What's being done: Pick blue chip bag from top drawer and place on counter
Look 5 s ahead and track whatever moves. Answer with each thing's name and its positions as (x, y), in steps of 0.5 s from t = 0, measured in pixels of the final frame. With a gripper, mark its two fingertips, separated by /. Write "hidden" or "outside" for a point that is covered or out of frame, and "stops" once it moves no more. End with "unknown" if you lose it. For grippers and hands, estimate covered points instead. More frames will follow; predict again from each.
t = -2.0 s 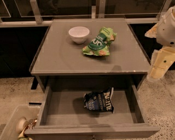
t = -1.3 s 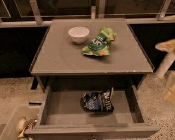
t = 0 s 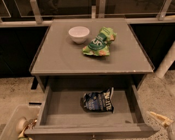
blue chip bag: (99, 101) (99, 101) (99, 101) (99, 101) (99, 101) (99, 101) (99, 102) (96, 107) (94, 109) (94, 108) (94, 107)
robot gripper: (147, 112)/(153, 139) (140, 103)/(145, 139) (134, 95)/(137, 139) (127, 91)/(130, 133) (125, 90)/(126, 132) (115, 86)/(112, 122) (104, 83)/(98, 116) (98, 88)/(92, 121) (95, 91)/(90, 120) (94, 93)/(90, 117) (94, 95)/(90, 113)

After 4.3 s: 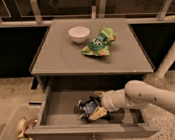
blue chip bag: (94, 109) (94, 107) (94, 106) (94, 103) (98, 97) (102, 90) (105, 72) (105, 52) (99, 42) (93, 41) (91, 47)
robot gripper: (94, 93)/(89, 119) (94, 94)/(90, 114) (94, 96)/(90, 110) (94, 95)/(91, 106) (99, 89)/(96, 101) (103, 80)/(101, 94) (107, 62)/(104, 78) (108, 42)/(103, 57) (100, 31)/(96, 45) (93, 30)/(89, 43) (90, 38)/(87, 50)

